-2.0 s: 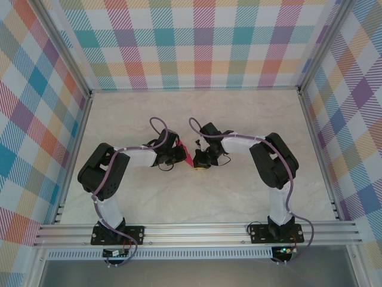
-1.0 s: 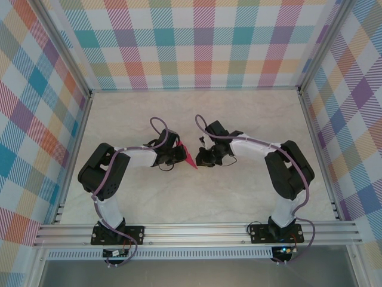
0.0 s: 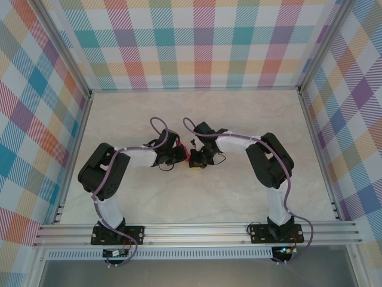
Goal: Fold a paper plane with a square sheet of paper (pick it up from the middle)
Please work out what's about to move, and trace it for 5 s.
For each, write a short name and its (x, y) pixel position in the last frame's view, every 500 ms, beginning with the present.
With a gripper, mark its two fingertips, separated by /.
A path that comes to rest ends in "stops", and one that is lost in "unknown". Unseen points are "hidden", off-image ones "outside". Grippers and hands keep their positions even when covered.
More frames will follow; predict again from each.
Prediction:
robot's left gripper: (184, 157)/(185, 156) (184, 157)/(185, 157) (184, 157)/(185, 157) (184, 157)/(185, 156) (182, 156)/(185, 155) (179, 153)/(181, 152) (172, 147)/(175, 146) (162, 139)/(164, 138) (178, 150)/(181, 149) (189, 159)/(190, 158) (185, 157)/(186, 157)

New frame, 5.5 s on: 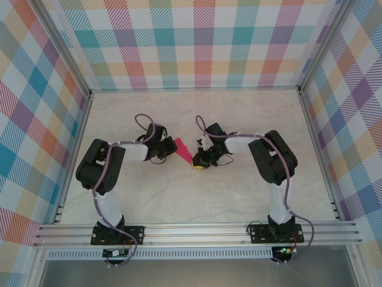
red paper plane: (182, 152) (182, 152) (182, 152) (182, 152) (182, 152) (182, 152) (183, 152) (189, 152) (199, 151) (202, 152) (201, 156)
robot's left gripper: (174, 148)/(175, 148) (165, 143)/(165, 143) (151, 137)/(156, 134) (157, 151)/(170, 147) (176, 150)/(195, 149) (177, 147)/(191, 149) (175, 149)/(181, 149) (176, 146)/(176, 146) (189, 135)/(189, 135) (196, 148)/(196, 148) (193, 156)/(193, 156)
robot's right gripper: (194, 169)/(194, 169) (194, 169)/(194, 169) (192, 158)/(199, 160) (205, 146)/(221, 148) (220, 150)/(239, 155) (222, 151)/(241, 156) (223, 151)/(242, 156) (223, 151)/(242, 156) (223, 147)/(241, 153) (219, 151)/(233, 156) (204, 165)/(214, 167)

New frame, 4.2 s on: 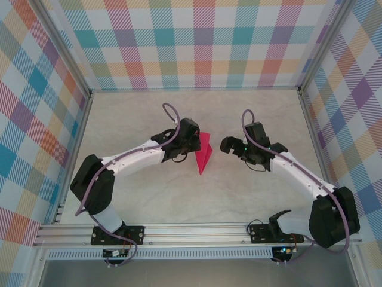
red paper plane: (202, 150) (202, 154) (201, 158) (200, 161) (200, 162) (200, 163) (203, 163) (202, 158) (194, 148) (187, 140) (187, 136)
robot's left gripper: (195, 142)/(195, 142) (195, 153)/(195, 153) (192, 156)/(192, 156) (192, 156)/(192, 156) (192, 157)/(192, 157) (192, 157)/(192, 157) (169, 151)/(176, 147) (163, 156)/(171, 152) (156, 157)/(166, 152) (133, 167)/(152, 156) (130, 168)/(149, 158)
robot's right gripper: (224, 146)/(242, 154) (213, 158)/(224, 162) (200, 168)/(211, 170) (198, 169)/(206, 170) (196, 168)/(203, 169) (197, 169)/(201, 170) (207, 167)/(208, 167) (205, 169)/(208, 169) (200, 157)/(200, 157) (190, 144)/(191, 144) (188, 141)/(191, 141)

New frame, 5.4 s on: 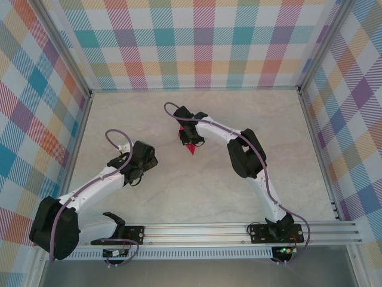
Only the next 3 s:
robot's left gripper: (129, 168)/(149, 158) (128, 168)/(148, 158) (115, 154)/(137, 144) (108, 150)/(130, 144) (117, 146)/(138, 143) (121, 146)/(140, 143) (123, 142)/(142, 141)
robot's right gripper: (188, 142)/(191, 141) (183, 133)/(196, 132) (220, 115)/(243, 116) (263, 135)/(285, 140) (255, 138)/(276, 140) (254, 137)/(274, 138) (253, 137)/(274, 138)

